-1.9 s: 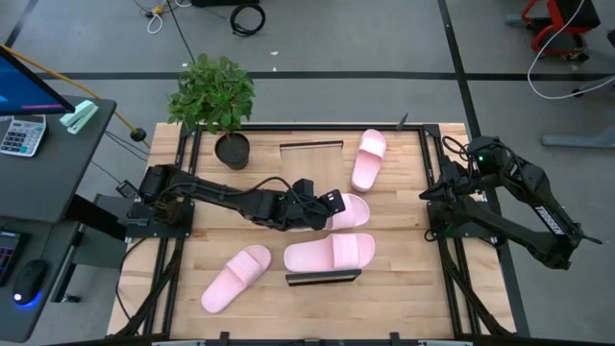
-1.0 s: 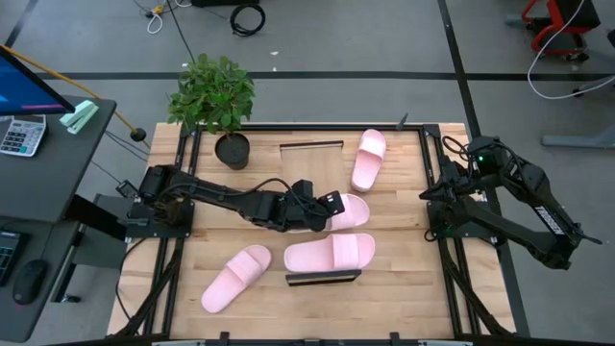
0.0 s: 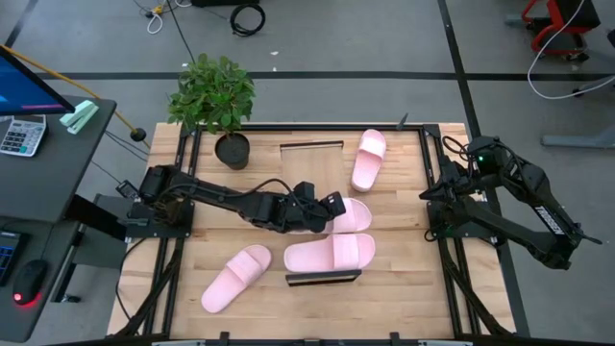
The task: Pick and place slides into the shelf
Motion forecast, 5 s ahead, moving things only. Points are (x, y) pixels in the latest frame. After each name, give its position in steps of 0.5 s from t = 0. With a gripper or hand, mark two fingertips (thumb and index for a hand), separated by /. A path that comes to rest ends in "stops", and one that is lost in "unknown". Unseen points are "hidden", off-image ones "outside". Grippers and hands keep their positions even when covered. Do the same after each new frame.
robot's left gripper: (339, 207)/(340, 207) (340, 209)/(340, 209) (340, 212)/(341, 211) (339, 213)/(342, 211) (338, 213)/(342, 211) (332, 216)/(341, 212) (328, 217)/(339, 212) (319, 214)/(329, 210) (295, 208)/(306, 205) (257, 206)/(268, 204) (261, 205)/(270, 202)
robot's right gripper: (419, 197)/(419, 197) (419, 197)/(419, 197) (419, 197)/(419, 197) (419, 197)/(419, 197) (419, 197)/(419, 197) (419, 197)/(419, 197) (419, 197)/(419, 197) (418, 197)/(418, 197) (418, 197)/(418, 197) (418, 195)/(418, 195) (399, 182)/(399, 181)

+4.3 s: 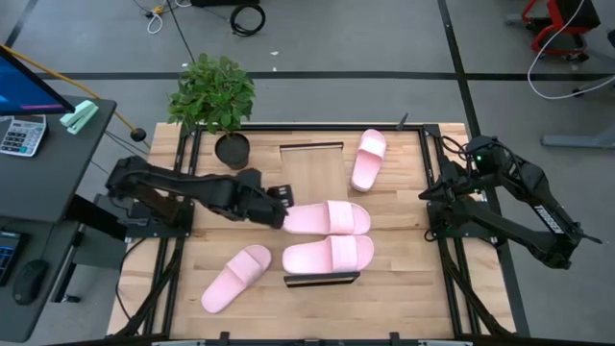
robot's left gripper: (269, 199)/(280, 197) (258, 210)/(269, 207) (261, 203)/(270, 200) (253, 197)/(262, 197) (239, 184)/(247, 186) stops
robot's right gripper: (418, 197)/(418, 197) (409, 187)/(409, 187) (381, 169)/(381, 168) (369, 149)/(372, 144) (366, 128)/(372, 126) (371, 132)/(377, 130) (375, 136)/(384, 133) (380, 129)/(390, 127) (374, 134)/(384, 133) (366, 141)/(374, 140) (369, 140)/(370, 140)

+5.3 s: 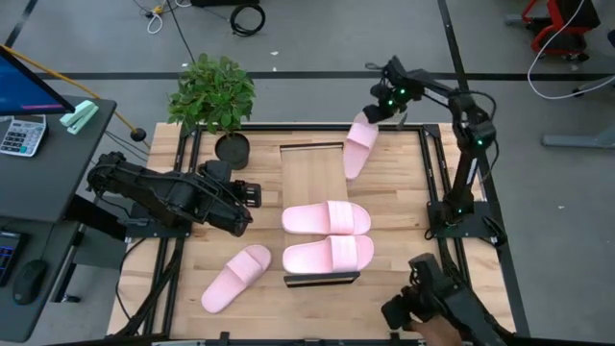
pink slide sandal: (360, 144) (358, 102) (349, 102) (335, 130) (327, 156) (324, 170) (326, 182) (324, 185) (323, 189) stops
human hand: (409, 325)/(418, 315) (431, 334)/(438, 324) outside outside outside outside outside outside outside outside outside
robot's left gripper: (242, 183)/(249, 183) (241, 176)/(248, 177) (240, 164)/(247, 165) (238, 153)/(245, 155) (249, 143)/(256, 145) (264, 130)/(272, 133) (267, 128)/(273, 130) stops
robot's right gripper: (369, 121)/(370, 120) (381, 81)/(383, 81) (379, 80)/(380, 80) (365, 118)/(366, 117) (364, 148)/(365, 148) (358, 164)/(359, 165) (360, 177)/(361, 177) (358, 183)/(359, 183) (357, 189)/(358, 190) (357, 195)/(362, 198) (358, 194)/(365, 198)

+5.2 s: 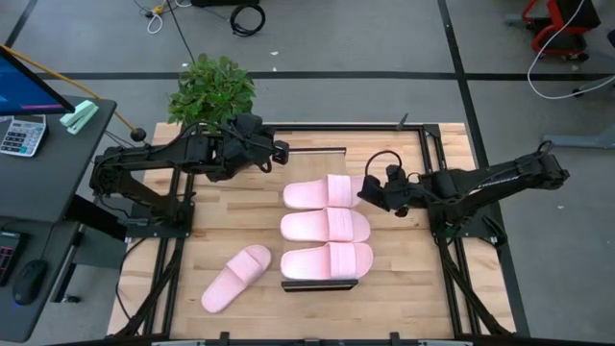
robot's left gripper: (271, 126)/(275, 128) (275, 134)/(279, 135) (258, 181)/(264, 182) (241, 230)/(248, 229) (237, 276)/(244, 277) (243, 270)/(250, 272) (243, 277)/(247, 281) (250, 295)/(251, 299) (256, 319)/(256, 319) (307, 334)/(306, 335) outside
robot's right gripper: (357, 194)/(365, 198) (380, 187)/(387, 188) (393, 184)/(399, 182) (398, 192)/(403, 187) (402, 191)/(407, 186) (396, 183)/(401, 181) (383, 183)/(388, 183) (377, 184)/(382, 184) (377, 188)/(382, 186) (377, 194)/(382, 191) (380, 197)/(384, 194)

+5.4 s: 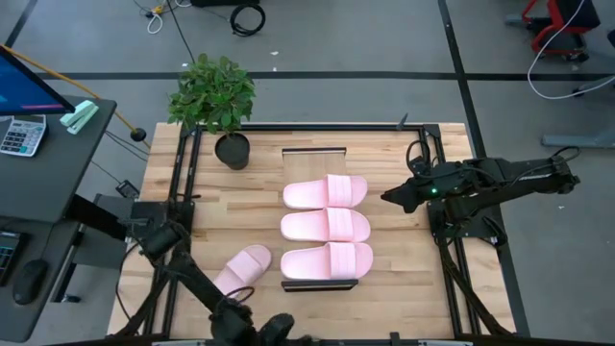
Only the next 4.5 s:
robot's left gripper: outside (275, 338)/(275, 338) (248, 301)/(248, 301) (242, 291)/(242, 291) (237, 282)/(237, 282) (228, 273)/(228, 273) (230, 282)/(233, 282) (230, 276)/(240, 276) (235, 268)/(243, 268) (237, 256)/(241, 256)
robot's right gripper: (381, 197)/(385, 194) (381, 195)/(384, 193) (380, 187)/(384, 186) (378, 183)/(383, 183) (370, 186)/(375, 186) stops

